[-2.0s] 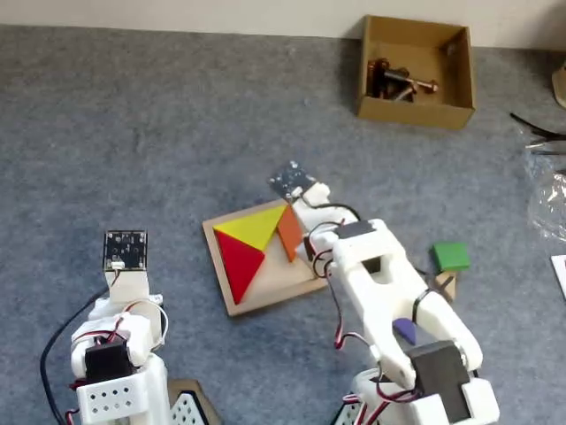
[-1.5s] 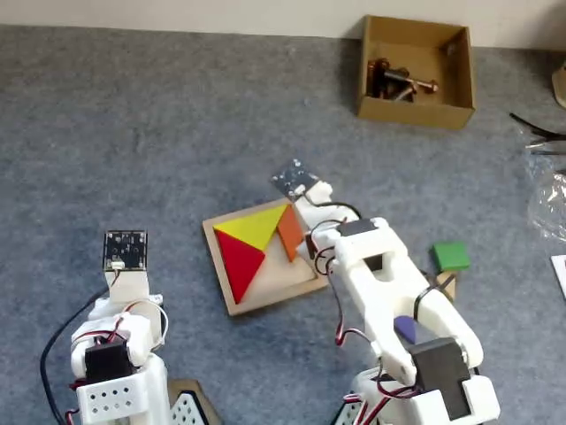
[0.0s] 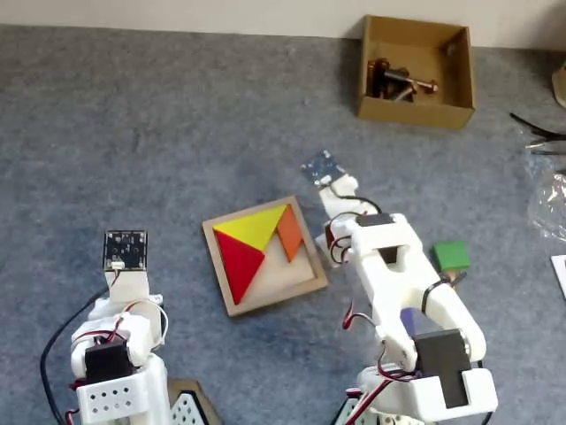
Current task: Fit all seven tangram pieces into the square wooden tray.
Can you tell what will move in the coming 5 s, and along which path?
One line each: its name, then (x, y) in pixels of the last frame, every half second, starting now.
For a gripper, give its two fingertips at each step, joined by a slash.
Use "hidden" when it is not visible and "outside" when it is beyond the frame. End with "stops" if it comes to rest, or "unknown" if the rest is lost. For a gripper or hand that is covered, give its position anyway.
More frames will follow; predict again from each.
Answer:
right gripper: (330, 251)/(353, 241) (327, 240)/(354, 232) (322, 223)/(355, 219) (314, 224)/(351, 223) (314, 233)/(351, 231) (314, 226)/(351, 225) (319, 222)/(356, 222) (316, 224)/(353, 223) (314, 226)/(350, 224) (313, 231)/(349, 228) (313, 234)/(349, 232)

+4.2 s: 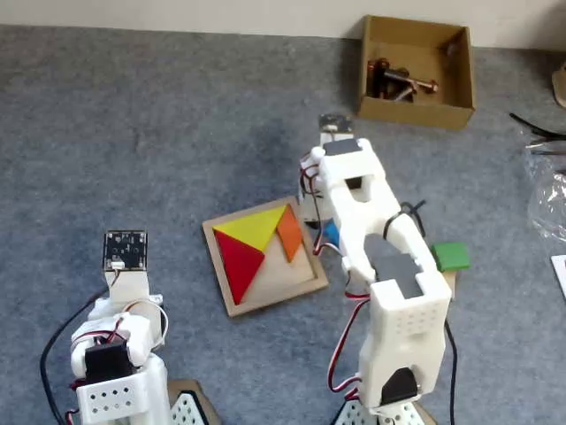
small blue triangle: (335, 232) (336, 234) (336, 235) (337, 235) (339, 235) (340, 235) (341, 236) (343, 227) (313, 237) (297, 256) (290, 262)
right gripper: (313, 227)/(349, 225) (313, 233)/(349, 231) (314, 233)/(349, 231) (316, 232)/(350, 231) (319, 232)/(351, 232) (322, 231)/(352, 232) (325, 231)/(351, 233) (327, 222)/(355, 225) (296, 238)/(324, 230) (280, 258)/(307, 249) (273, 264)/(299, 254)

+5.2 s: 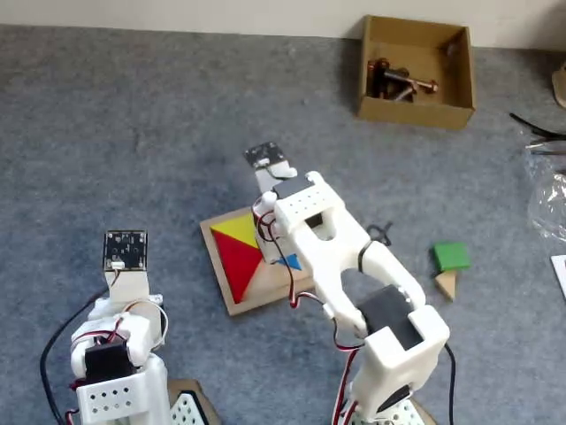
small blue triangle: (290, 261) (288, 258) (285, 254) (282, 253) (281, 254) (281, 254) hidden hidden hidden hidden hidden
right gripper: (272, 263)/(299, 253) (269, 260)/(296, 250) (267, 256)/(294, 247) (265, 255)/(293, 247) (265, 254)/(293, 249) (263, 256)/(292, 249) (259, 257)/(289, 247) (260, 258)/(291, 247) (266, 263)/(296, 253) (272, 268)/(302, 258) (273, 268)/(302, 258)

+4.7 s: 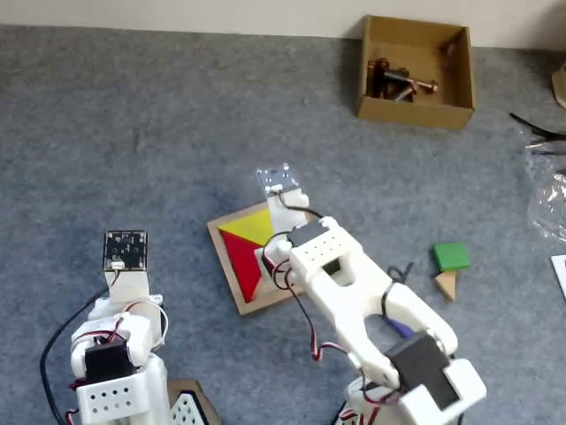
right gripper: (274, 270)/(304, 260) (272, 267)/(301, 256) (269, 264)/(298, 252) (286, 260)/(316, 250) (317, 255)/(348, 248) (348, 250)/(380, 247) (401, 266)/(435, 266) (427, 250)/(469, 245) (429, 249)/(470, 242) (430, 248)/(472, 239) (431, 254)/(473, 240)

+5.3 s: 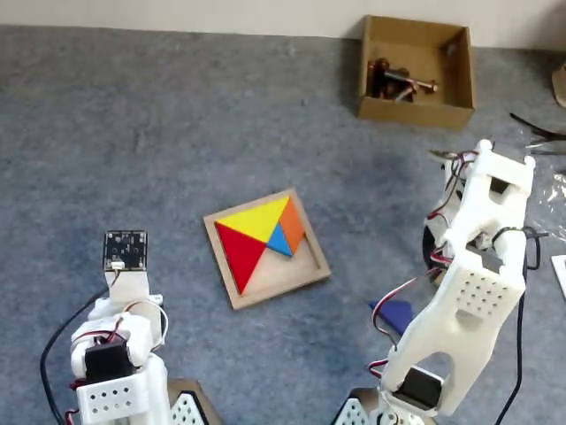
right gripper: (432, 263)/(474, 245) (433, 264)/(470, 248) (433, 252)/(469, 237) (433, 241)/(468, 226) (419, 237)/(453, 222) (349, 261)/(379, 241) (292, 280)/(318, 256) (286, 281)/(310, 255) (280, 283)/(301, 254) (276, 284)/(294, 254) (275, 287)/(291, 255)

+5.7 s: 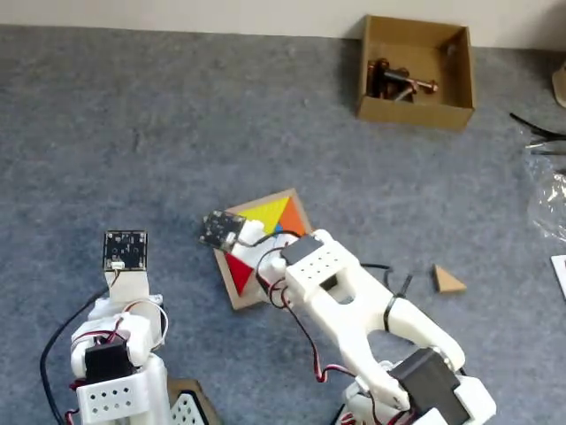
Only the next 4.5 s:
right gripper: (274, 291)/(287, 258) (272, 285)/(290, 253) (273, 283)/(292, 253) (272, 281)/(296, 253) (278, 281)/(305, 256) (282, 282)/(308, 257) (287, 282)/(313, 257) stops

